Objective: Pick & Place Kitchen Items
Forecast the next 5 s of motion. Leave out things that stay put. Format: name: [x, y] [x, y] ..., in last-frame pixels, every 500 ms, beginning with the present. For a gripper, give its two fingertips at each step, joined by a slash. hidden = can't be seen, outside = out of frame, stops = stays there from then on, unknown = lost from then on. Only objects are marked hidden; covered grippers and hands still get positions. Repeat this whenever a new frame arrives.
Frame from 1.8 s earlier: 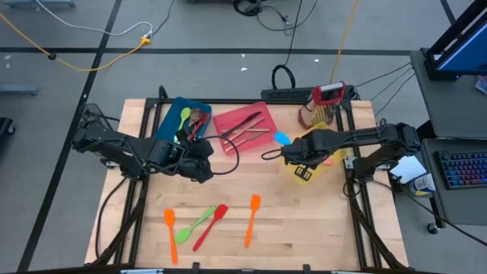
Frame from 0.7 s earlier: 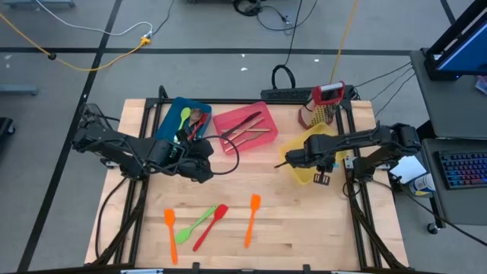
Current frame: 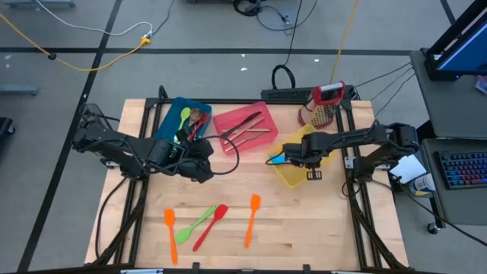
green spatula: [193, 226] [193, 226] [193, 226] [193, 226] [193, 226] [193, 226] [193, 226] [193, 226] [194, 225] [195, 222] [207, 204]
robot's left gripper: [208, 144]/[211, 151] [208, 144]/[211, 151] [208, 144]/[211, 151] [208, 152]/[211, 159] [204, 169]/[208, 176] [201, 188]/[204, 195] [209, 203]/[211, 209] [213, 211]/[214, 217] [208, 208]/[210, 214] [210, 208]/[211, 210] [220, 193]/[221, 196]
robot's right gripper: [312, 160]/[312, 157] [313, 160]/[313, 157] [314, 160]/[313, 153] [310, 155]/[311, 149] [292, 147]/[294, 141] [273, 150]/[273, 144] [277, 163]/[276, 156] [277, 163]/[276, 156] [278, 162]/[277, 155] [278, 163]/[277, 155] [272, 166]/[272, 159]

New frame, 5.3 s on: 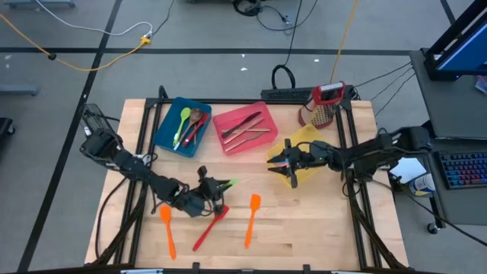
green spatula: [218, 193] [234, 177] [240, 175] [240, 175] [240, 172] [240, 172] [241, 171] [244, 167] [265, 160] [290, 151] [296, 149]
robot's left gripper: [230, 184]/[231, 186] [245, 168]/[246, 171] [251, 170]/[251, 174] [250, 169]/[251, 172] [250, 166]/[251, 169] [250, 166]/[251, 169] [251, 167]/[252, 173] [250, 161]/[252, 172] stops
robot's right gripper: [267, 168]/[267, 162] [258, 171]/[257, 165] [241, 176]/[240, 169] [238, 180]/[236, 173] [236, 177]/[235, 170] [235, 173]/[235, 171] [235, 174]/[235, 172] [239, 168]/[239, 167] [262, 161]/[262, 159] [285, 150]/[285, 148] [291, 149]/[292, 148]

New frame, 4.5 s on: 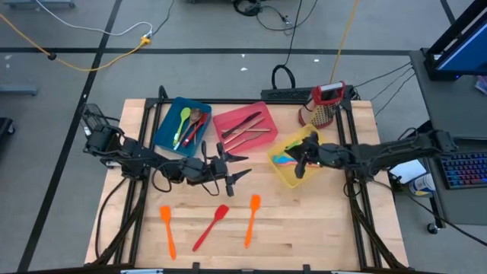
robot's left gripper: [249, 158]/[252, 169] [249, 159]/[251, 170] [249, 159]/[251, 170] [249, 159]/[251, 170] [249, 159]/[251, 171] [248, 160]/[251, 171] [248, 160]/[251, 171] [248, 160]/[251, 171] [247, 163]/[250, 173] [243, 168]/[246, 177] [239, 184]/[241, 194]
robot's right gripper: [285, 150]/[285, 148] [291, 149]/[292, 148] [293, 150]/[294, 149] [289, 146]/[290, 145] [297, 147]/[297, 145] [302, 150]/[301, 148] [298, 155]/[296, 152] [295, 156]/[293, 151] [295, 157]/[293, 152] [293, 156]/[292, 151] [276, 159]/[276, 153]

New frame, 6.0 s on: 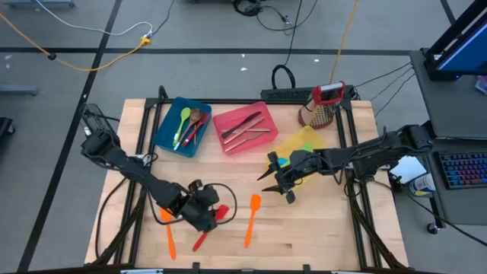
orange spatula: [168, 229] [168, 229] [168, 229] [168, 229] [174, 227] [184, 219] [197, 208] stops
robot's left gripper: [217, 201]/[220, 211] [194, 228]/[202, 235] [169, 251]/[179, 252] [165, 254]/[175, 255] [168, 249]/[176, 250] [173, 246]/[176, 246] [187, 223]/[188, 224] [194, 215]/[196, 216] [188, 214]/[195, 218] [191, 220]/[196, 224] [191, 213]/[196, 217]
robot's right gripper: [262, 190]/[258, 180] [261, 190]/[257, 180] [261, 190]/[257, 180] [261, 190]/[257, 181] [261, 190]/[257, 181] [259, 189]/[256, 180] [248, 189]/[246, 180] [245, 188]/[243, 180] [246, 193]/[243, 185] stops

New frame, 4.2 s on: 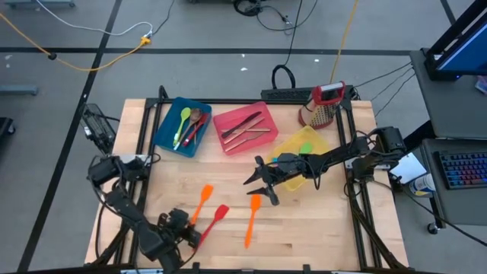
orange spatula: [200, 205] [200, 205] [200, 205] [200, 204] [201, 204] [202, 205] [203, 208] [205, 211] [209, 211] [214, 206] [220, 199]
robot's left gripper: [187, 220]/[193, 224] [191, 217]/[196, 221] [192, 210]/[196, 214] [194, 210]/[195, 211] [199, 207]/[200, 207] [196, 211]/[198, 213] [189, 225]/[193, 228] [186, 224]/[188, 228] [190, 221]/[191, 222] [197, 212]/[198, 214] [201, 205]/[202, 207]
robot's right gripper: [246, 193]/[243, 185] [246, 193]/[243, 185] [246, 193]/[243, 185] [245, 194]/[242, 186] [227, 200]/[224, 192] [224, 198]/[221, 190] [225, 198]/[222, 190] [222, 198]/[219, 190] [226, 204]/[222, 196] [226, 197]/[224, 189] [231, 199]/[229, 192]

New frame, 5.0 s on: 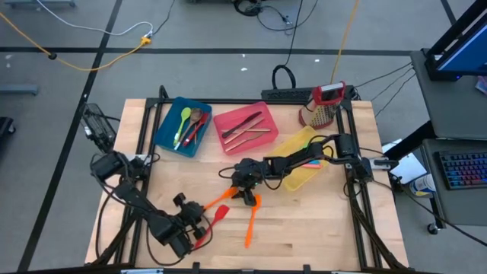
orange spatula: [220, 199] [223, 197] [226, 195] [231, 189] [242, 181] [259, 173] [281, 165] [296, 160] [298, 160] [294, 162] [291, 164]
robot's left gripper: [201, 205]/[202, 207] [203, 201]/[205, 203] [204, 201]/[207, 206] [209, 191]/[213, 197] [212, 180]/[216, 185] stops
robot's right gripper: [231, 199]/[229, 192] [230, 193]/[230, 192] [230, 191]/[230, 190] [234, 188]/[234, 188] [248, 179]/[248, 178] [269, 170]/[268, 169] [294, 165]/[294, 164] [311, 157]/[311, 156] [314, 158]/[314, 157] [302, 156]/[301, 154] [302, 153]/[302, 149]

